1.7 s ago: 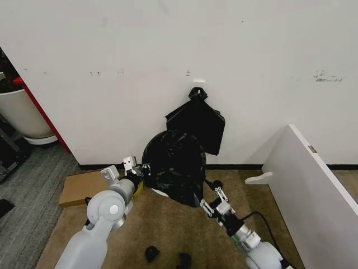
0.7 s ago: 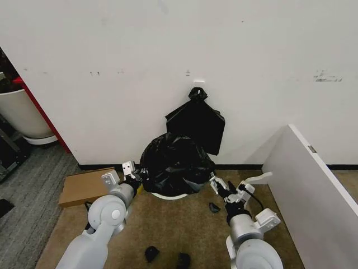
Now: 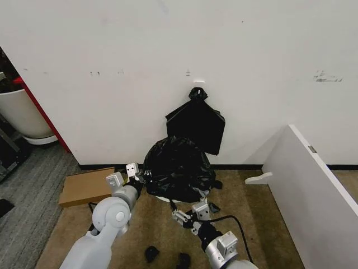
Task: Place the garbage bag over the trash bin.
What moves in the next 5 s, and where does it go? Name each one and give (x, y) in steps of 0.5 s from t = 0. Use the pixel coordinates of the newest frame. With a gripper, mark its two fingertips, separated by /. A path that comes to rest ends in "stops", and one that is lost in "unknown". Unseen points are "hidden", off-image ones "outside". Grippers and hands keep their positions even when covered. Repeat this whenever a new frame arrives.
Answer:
round trash bin: (177, 171) (177, 172) (178, 173) (175, 171) (178, 171) (179, 172) (179, 173) (179, 171) (180, 168) (181, 166) (184, 166)
robot's left gripper: (152, 166)/(152, 166) (155, 168)/(155, 168) (153, 169)/(153, 169) (151, 167)/(151, 166) (154, 167)/(154, 167) (156, 169)/(156, 169) (152, 166)/(152, 166) (152, 164)/(152, 164) (155, 160)/(155, 160) (157, 157)/(157, 157) (158, 157)/(158, 157)
robot's right gripper: (189, 189)/(170, 198) (193, 184)/(183, 190) (196, 189)/(186, 197) (183, 201)/(183, 201) (189, 213)/(189, 213) (209, 194)/(209, 194) (216, 206)/(211, 219) (212, 172)/(194, 189) (189, 178)/(177, 181) (187, 176)/(187, 176) (189, 177)/(189, 177)

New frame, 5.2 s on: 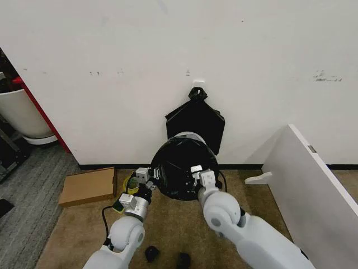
black garbage bag: (185, 169) (187, 171) (181, 169) (180, 169) (179, 168) (177, 167) (178, 168) (179, 169) (180, 169) stops
round trash bin: (185, 166) (187, 166) (181, 165) (181, 166) (179, 165) (178, 165) (178, 165) (179, 166) (181, 166) stops
robot's left gripper: (159, 157)/(159, 157) (161, 157)/(161, 157) (156, 155)/(156, 155) (155, 157)/(155, 157) (152, 154)/(152, 154) (151, 154)/(151, 154) (150, 155)/(150, 155) (153, 155)/(153, 155) (153, 156)/(153, 156) (154, 155)/(154, 155) (156, 157)/(156, 157)
robot's right gripper: (189, 175)/(189, 175) (192, 169)/(192, 169) (192, 175)/(192, 175) (176, 174)/(176, 174) (190, 179)/(190, 179) (180, 172)/(180, 172) (186, 170)/(174, 175) (182, 161)/(169, 164) (182, 157)/(182, 157) (182, 154)/(182, 154) (191, 143)/(190, 143)

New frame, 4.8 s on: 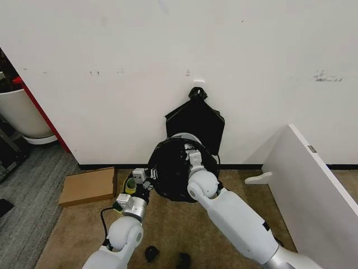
black garbage bag: (182, 170) (181, 170) (181, 171) (181, 169) (182, 169) (184, 170) (183, 170) (180, 169) (178, 167) (175, 170) (169, 168)
round trash bin: (182, 167) (181, 168) (181, 168) (181, 167) (182, 167) (184, 168) (183, 168) (180, 166) (178, 164) (177, 169) (171, 168)
robot's left gripper: (156, 157)/(156, 157) (155, 157)/(155, 157) (154, 159)/(154, 159) (154, 159)/(154, 159) (156, 158)/(156, 158) (157, 158)/(157, 158) (156, 157)/(156, 157) (153, 156)/(153, 156) (151, 155)/(152, 155) (147, 160)/(147, 160) (148, 172)/(149, 172)
robot's right gripper: (187, 146)/(187, 146) (186, 146)/(186, 146) (178, 167)/(178, 167) (182, 168)/(182, 168) (186, 163)/(186, 163) (187, 152)/(187, 153) (189, 165)/(189, 165) (189, 165)/(189, 165) (183, 171)/(173, 174) (184, 153)/(162, 163) (217, 169)/(192, 173)

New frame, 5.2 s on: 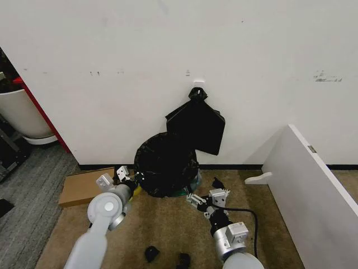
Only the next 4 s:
black garbage bag: (166, 165) (166, 165) (166, 165) (167, 164) (167, 165) (168, 180) (169, 195) (170, 204) (169, 203)
round trash bin: (168, 166) (169, 166) (169, 166) (171, 165) (170, 166) (170, 181) (170, 197) (170, 206) (170, 206)
robot's left gripper: (144, 170)/(144, 170) (145, 171)/(145, 171) (146, 170)/(146, 170) (147, 169)/(147, 169) (146, 170)/(146, 170) (145, 185)/(145, 185) (145, 200)/(146, 200) (137, 204)/(147, 199) (116, 175)/(138, 167)
robot's right gripper: (213, 178)/(189, 181) (217, 172)/(194, 177) (216, 175)/(194, 180) (221, 173)/(199, 178) (221, 173)/(200, 184) (224, 158)/(203, 171) (236, 157)/(211, 163) (234, 160)/(210, 166) (242, 156)/(217, 160)

